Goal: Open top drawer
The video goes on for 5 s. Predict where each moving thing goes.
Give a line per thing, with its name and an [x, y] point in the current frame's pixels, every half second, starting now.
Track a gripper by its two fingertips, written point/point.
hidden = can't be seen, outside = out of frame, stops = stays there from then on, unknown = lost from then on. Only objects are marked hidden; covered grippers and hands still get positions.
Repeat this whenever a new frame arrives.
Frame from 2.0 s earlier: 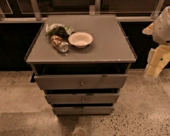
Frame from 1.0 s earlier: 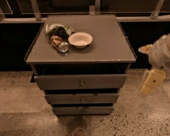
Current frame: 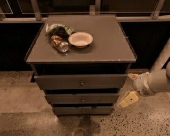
robot gripper with yellow fingers: [128, 75]/[119, 107] [128, 79]/[116, 105] [123, 85]/[116, 97] [120, 88]/[118, 91] [120, 85]/[118, 88] [120, 82]/[118, 84] [118, 76]/[117, 78] [116, 71]/[114, 73] [113, 66]/[112, 68] [113, 67]/[112, 69] [113, 67]/[112, 69]

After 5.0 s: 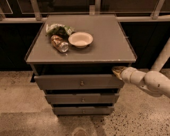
robot gripper with yellow fingers: [113, 67]/[112, 69] [115, 68]/[114, 70] [121, 70]/[120, 72] [118, 72]/[117, 74] [117, 69]/[115, 71] [114, 66]/[113, 69] [114, 67]/[113, 69] [112, 69]/[111, 72] [110, 68]/[109, 70] [109, 66]/[108, 68] [109, 67]/[107, 70]

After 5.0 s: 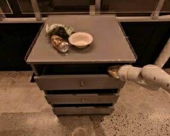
gray top drawer: [81, 78] [81, 78] [81, 78] [81, 78] [81, 79] [81, 79] [81, 79] [81, 81] [81, 82] [81, 84] [81, 85]
robot gripper with yellow fingers: [109, 67]/[107, 70] [108, 68]/[107, 71] [108, 69]/[107, 71] [108, 69]/[107, 71] [109, 69]/[108, 72] [110, 70]/[109, 72] [110, 71]/[109, 73] [110, 72]/[109, 74] [109, 74]/[108, 76] [108, 76]/[107, 78] [106, 78]/[105, 81]

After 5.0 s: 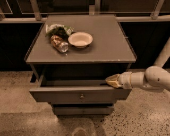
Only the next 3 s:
gray top drawer: [81, 85] [81, 87] [81, 89] stops
robot gripper with yellow fingers: [106, 78]/[105, 81] [105, 82]/[104, 84] [103, 85]/[102, 87] [103, 86]/[103, 88] [108, 83]/[107, 86] [110, 82]/[109, 85] [114, 78]/[106, 89]

